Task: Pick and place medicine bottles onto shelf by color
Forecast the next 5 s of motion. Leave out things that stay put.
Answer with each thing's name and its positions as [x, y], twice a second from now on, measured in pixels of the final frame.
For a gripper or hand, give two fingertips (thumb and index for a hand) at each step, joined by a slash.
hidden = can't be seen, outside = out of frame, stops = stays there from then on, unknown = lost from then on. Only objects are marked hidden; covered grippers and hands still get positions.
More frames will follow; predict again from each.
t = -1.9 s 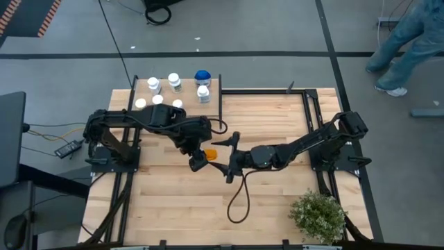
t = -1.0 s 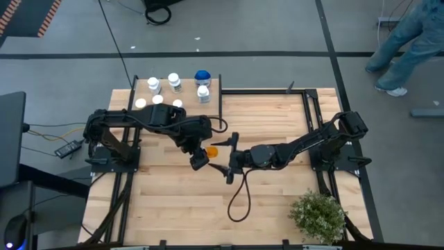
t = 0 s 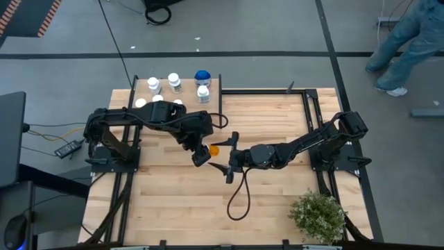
orange pill bottle with white cap: [211, 149] [207, 148] [205, 147] [205, 148] [204, 149] [203, 149] [203, 147] [178, 106] [153, 83] [139, 76] [137, 75]
robot's left gripper: [203, 148]/[208, 156] [203, 148]/[208, 156] [203, 145]/[208, 153] [202, 147]/[207, 154] [201, 147]/[206, 155] [201, 147]/[206, 155] [201, 145]/[206, 153] [182, 109]/[188, 115] [149, 81]/[158, 84] [134, 73]/[145, 74] [136, 73]/[146, 75]
robot's right gripper: [208, 163]/[210, 145] [209, 170]/[209, 152] [209, 168]/[210, 151] [209, 166]/[210, 148] [208, 165]/[209, 147] [207, 165]/[209, 147] [207, 164]/[209, 146] [219, 166]/[221, 150] [221, 170]/[221, 154] [223, 172]/[223, 156] [225, 174]/[225, 158]

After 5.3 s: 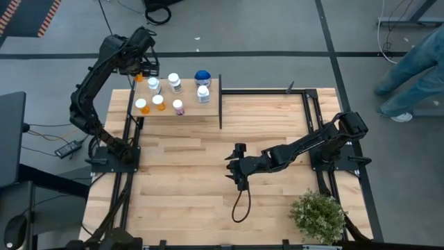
orange pill bottle with white cap: [137, 74] [139, 81] [143, 81] [145, 83] [145, 85] stops
square white medicine bottle: [155, 86] [155, 86] [157, 86] [160, 85] [162, 84] stops
robot's left gripper: [133, 73]/[143, 73] [135, 81]/[145, 83] [139, 81]/[149, 82] [146, 80]/[156, 81] [142, 87]/[152, 88] [144, 87]/[153, 88] [142, 88]/[152, 89] [139, 86]/[151, 88] [140, 86]/[153, 88] [142, 79]/[155, 81] [155, 74]/[165, 79]

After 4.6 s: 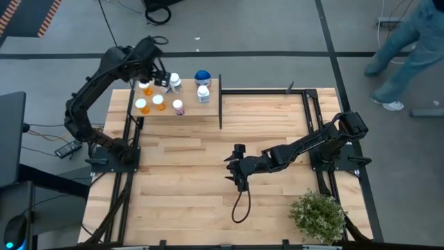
robot's left gripper: [147, 77]/[159, 80] [157, 75]/[167, 80] [157, 76]/[167, 81] [160, 75]/[169, 80] [163, 76]/[171, 81] [163, 74]/[171, 79] [161, 76]/[169, 80] [166, 71]/[173, 75] [161, 75]/[168, 80] [162, 62]/[169, 67] [167, 61]/[173, 66]

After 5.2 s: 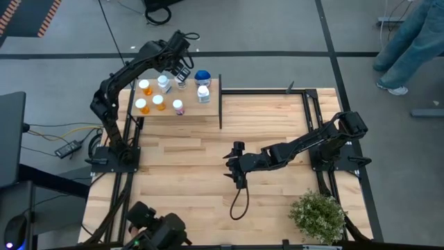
human hand: [140, 233]/[132, 227] [142, 237]/[134, 232] [139, 243]/[132, 238] outside outside outside outside outside outside outside outside
robot's left gripper: [169, 62]/[175, 67] [169, 67]/[175, 72] [169, 71]/[175, 77] [164, 73]/[171, 80] [179, 101]/[183, 106] [176, 136]/[177, 136] [181, 165]/[181, 165] [179, 149]/[179, 149] [177, 125]/[177, 125] [181, 118]/[181, 118] [183, 114]/[183, 114]
robot's right gripper: [224, 174]/[223, 158] [224, 174]/[223, 158] [224, 174]/[223, 158] [224, 174]/[224, 158] [224, 171]/[223, 155] [218, 160]/[218, 145] [210, 140]/[210, 135] [208, 139]/[208, 138] [209, 149]/[209, 148] stops

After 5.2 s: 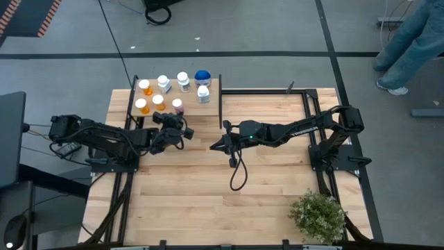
robot's left gripper: [183, 112]/[183, 113] [183, 111]/[184, 111] [183, 115]/[183, 115] [175, 112]/[175, 112] [176, 108]/[177, 108] [179, 113]/[179, 113] [184, 122]/[184, 122] [196, 148]/[196, 149] [196, 156]/[196, 156] [184, 149]/[184, 149] [172, 153]/[172, 153]
robot's right gripper: [210, 149]/[210, 148] [210, 149]/[210, 148] [210, 150]/[210, 148] [210, 150]/[210, 148] [210, 150]/[210, 148] [212, 151]/[211, 149] [212, 151]/[212, 149] [216, 131]/[217, 130] [240, 126]/[240, 124] [264, 130]/[264, 129] [267, 134]/[267, 133]

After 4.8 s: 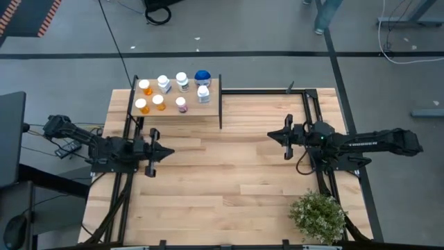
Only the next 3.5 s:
robot's right gripper: [267, 134]/[267, 133] [269, 125]/[269, 124] stops

